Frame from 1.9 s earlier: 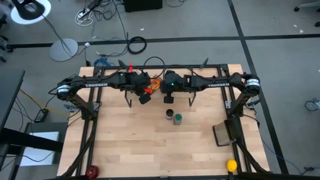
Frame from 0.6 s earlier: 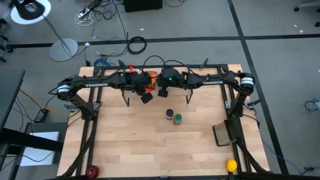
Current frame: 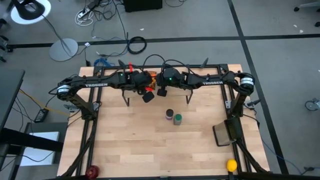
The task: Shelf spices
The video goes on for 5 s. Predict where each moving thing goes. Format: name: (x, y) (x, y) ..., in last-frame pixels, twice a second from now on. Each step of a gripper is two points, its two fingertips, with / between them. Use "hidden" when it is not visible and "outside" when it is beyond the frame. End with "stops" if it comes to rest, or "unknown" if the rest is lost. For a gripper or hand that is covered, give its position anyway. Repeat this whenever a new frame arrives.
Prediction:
orange spice packet: (151, 80) (151, 80) (150, 80) (149, 79) (148, 78) (147, 77) stops
robot's left gripper: (149, 87)/(149, 87) (149, 79)/(149, 79) (147, 80)/(147, 80) (149, 80)/(149, 80) (148, 77)/(148, 77) (146, 77)/(146, 77) (145, 77)/(145, 77) (146, 75)/(146, 75) (155, 91)/(155, 92) (164, 105)/(163, 113) (170, 109)/(168, 120)
robot's right gripper: (155, 79)/(155, 79) (153, 80)/(153, 80) (158, 82)/(158, 82) (162, 86)/(162, 86) (162, 86)/(162, 86) (164, 84)/(164, 84) (164, 84)/(164, 84) (164, 84)/(164, 84) (165, 86)/(165, 86) (168, 94)/(168, 94) (169, 95)/(169, 95)

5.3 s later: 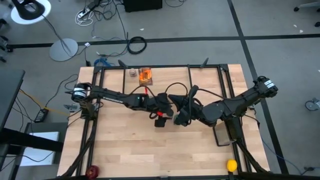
robot's left gripper: (172, 106)/(171, 117) (170, 109)/(170, 120) (171, 109)/(171, 118) (171, 110)/(171, 116) (172, 105)/(172, 113) (167, 76)/(170, 83) (158, 59)/(163, 63) (157, 62)/(161, 66) (158, 64)/(164, 69) (160, 65)/(166, 72) (162, 61)/(168, 69)
robot's right gripper: (169, 96)/(169, 96) (168, 96)/(168, 96) (168, 96)/(168, 96) (168, 96)/(168, 96) (169, 98)/(169, 98) (171, 100)/(171, 100) stops

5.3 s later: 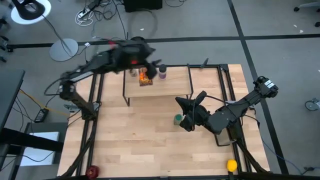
spice jar with green lid: (178, 120) (178, 120) (178, 120) (178, 120) (178, 120) (178, 120) (178, 120) (178, 120) hidden (177, 71) (178, 69)
robot's left gripper: (155, 50)/(161, 60) (136, 79)/(138, 86) (138, 102)/(139, 108) (140, 106)/(141, 112) stops
robot's right gripper: (176, 98)/(176, 98) (168, 105)/(168, 105) (171, 110)/(171, 110) (174, 121)/(176, 111) (179, 122)/(181, 110) (178, 122)/(179, 112) (177, 124)/(178, 114) (178, 123)/(178, 117) (174, 108)/(175, 101) (177, 76)/(179, 70) (179, 72)/(180, 66)

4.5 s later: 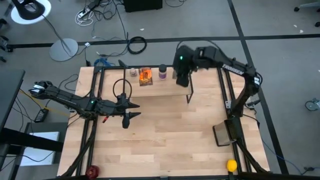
robot's left gripper: (140, 107)/(141, 113) (140, 106)/(141, 112) (140, 106)/(141, 112) (140, 106)/(141, 113) (139, 106)/(141, 113) (138, 104)/(139, 110) (133, 98)/(134, 105) (128, 96)/(130, 103) (127, 94)/(129, 101) (120, 92)/(122, 98) (124, 97)/(125, 104)
robot's right gripper: (177, 76)/(179, 70) (179, 72)/(180, 66) (176, 73)/(177, 66) (172, 75)/(172, 64) (167, 72)/(168, 62) (167, 74)/(167, 74) (167, 76)/(167, 76) (162, 83)/(162, 83) (161, 84)/(161, 84) (186, 85)/(186, 84) (192, 104)/(192, 104)

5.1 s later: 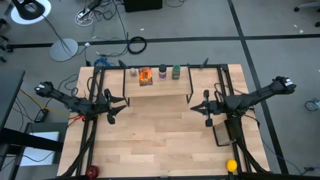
pink spice jar with black lid: (162, 72) (162, 72) (162, 72) (162, 72) (162, 72) (162, 72) (162, 72) (164, 67) (166, 62) (178, 54) hidden
robot's right gripper: (190, 108)/(190, 108) (185, 103)/(185, 103) (174, 80)/(174, 80) (163, 72)/(163, 64) (163, 70)/(164, 61) (162, 72)/(163, 63) (162, 73)/(162, 65) (160, 73)/(161, 67) (160, 65)/(161, 58) (176, 55)/(178, 48) (183, 58)/(186, 52)

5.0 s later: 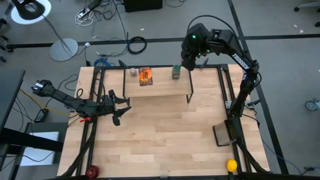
robot's right gripper: (183, 58)/(186, 52) (184, 60)/(188, 54) (180, 64)/(185, 59) (177, 68)/(182, 63) (175, 69)/(180, 64) (176, 68)/(181, 64) (176, 69)/(181, 64) (176, 69)/(182, 64) (173, 68)/(178, 62) (176, 74)/(176, 73) (175, 71)/(175, 71)

